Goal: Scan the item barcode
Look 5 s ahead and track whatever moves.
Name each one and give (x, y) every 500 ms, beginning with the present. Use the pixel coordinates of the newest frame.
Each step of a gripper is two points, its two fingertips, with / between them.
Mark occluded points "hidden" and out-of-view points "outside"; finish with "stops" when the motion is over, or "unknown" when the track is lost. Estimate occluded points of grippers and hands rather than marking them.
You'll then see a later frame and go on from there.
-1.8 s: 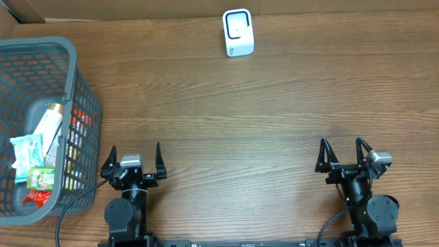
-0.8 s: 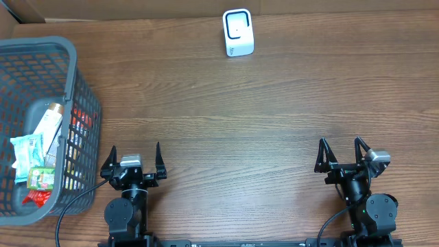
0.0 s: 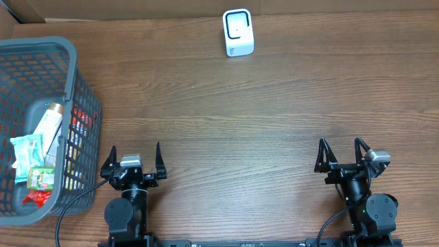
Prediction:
robot's left gripper: (119, 146)/(157, 144) (119, 146)/(157, 144) (119, 146)/(157, 144) (119, 146)/(157, 144) (119, 146)/(157, 144) (119, 146)/(157, 144) (119, 146)/(157, 144) (119, 146)/(157, 144) (119, 146)/(157, 144) (120, 146)/(158, 144) (131, 147)/(166, 147)
robot's right gripper: (322, 139)/(355, 138) (322, 139)/(355, 138) (322, 139)/(355, 138) (322, 139)/(355, 138) (322, 139)/(355, 138) (322, 139)/(355, 138) (322, 139)/(355, 138) (322, 139)/(355, 138) (322, 139)/(355, 138) (317, 141)/(349, 137) (308, 148)/(339, 136)

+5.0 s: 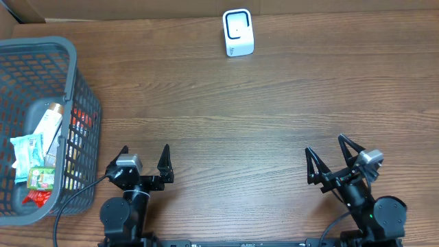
green snack packet: (50, 179) (50, 179) (50, 179) hidden hidden (50, 179) (50, 179) (50, 179) (50, 175) (17, 144) (77, 94)
robot's left gripper: (131, 147)/(166, 147) (135, 138)/(171, 142) (141, 122)/(175, 120) (136, 112)/(172, 111) (90, 108)/(134, 98) outside/(18, 130) (28, 182)/(44, 145) (52, 188)/(65, 159) (67, 182)/(67, 181) (9, 142)/(9, 141) (95, 106)/(95, 106)
robot's right gripper: (308, 148)/(339, 136) (313, 147)/(346, 132) (318, 144)/(355, 130) (308, 130)/(342, 125) (296, 121)/(326, 120) (297, 122)/(329, 121) (299, 124)/(332, 122) stops

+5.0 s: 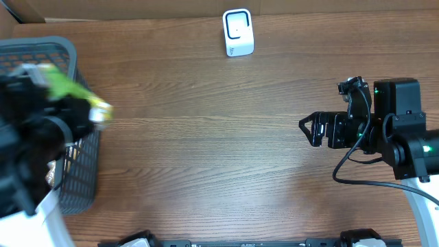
green snack packet: (77, 94) (193, 106) (237, 127) (264, 139) stops
robot's left gripper: (95, 106)/(95, 106) (196, 116)/(197, 116) (249, 140)/(254, 140) (222, 113)/(242, 109) (47, 113)/(69, 88) (26, 154)/(39, 130) (48, 159)/(63, 136) (48, 158)/(75, 138) (54, 149)/(81, 135) (68, 139)/(69, 138) (64, 138)/(64, 138)

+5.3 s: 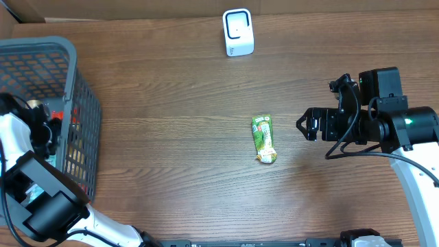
spaghetti pack with orange ends: (69, 152) (68, 152) (36, 123) (14, 98) (14, 88) (93, 89) (185, 104) (227, 129) (228, 132) stops
white tube with gold cap: (32, 136) (33, 136) hidden hidden (46, 133) (46, 133) (46, 133) (46, 133) (46, 133) (46, 133) (41, 134)
teal wipes packet: (40, 180) (41, 188) hidden hidden (68, 174) hidden hidden (68, 174) (68, 174) (68, 174) (59, 181)
grey plastic basket: (38, 130) (38, 130) (34, 122) (35, 116) (46, 118) (49, 118) (49, 118) (49, 118) (49, 118) (49, 118) (44, 122)
robot's left gripper: (57, 147)/(75, 136) (66, 153)/(80, 145) (69, 147)/(72, 145) (2, 78)/(5, 76) (3, 66)/(6, 65) (97, 61)/(101, 61) (204, 92)/(207, 92) (224, 119)/(228, 119) (208, 125)/(238, 118) (160, 148)/(197, 139) (121, 160)/(159, 149)

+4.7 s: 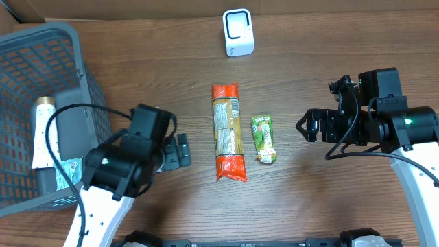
white tube with gold cap: (45, 133) (38, 134) (35, 136) (35, 136) (36, 136) (37, 136) (38, 136) (40, 131) (35, 116) (26, 97) (103, 100)
teal wipes packet: (68, 174) (51, 187) hidden hidden (48, 184) hidden hidden hidden hidden (67, 186) (67, 187)
grey plastic basket: (49, 118) (40, 126) (38, 130) stops
robot's left gripper: (144, 157)/(182, 149) (98, 169)/(136, 152) (103, 145)/(140, 133) (5, 129)/(51, 98) outside/(26, 113) (9, 133)/(44, 113) (24, 125)/(59, 115) (45, 126)/(52, 124) (50, 123)/(50, 123) outside (115, 77)/(115, 77)

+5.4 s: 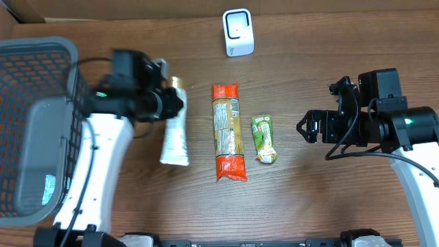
white tube with gold cap: (176, 122) (199, 129) (204, 128) stops
teal wipes packet: (65, 189) (65, 189) (65, 189) (65, 189) (65, 189) (65, 189) (65, 188) (52, 172) (22, 116) (79, 89) (147, 89)
robot's left gripper: (181, 106)/(181, 106) (197, 121)/(207, 119) (168, 93)/(190, 88) (20, 145)/(49, 113) (45, 184)/(62, 150) (59, 196)/(74, 164) (68, 189)/(74, 176) (58, 174)/(60, 170) outside (83, 65)/(87, 64) (163, 106)/(168, 106)

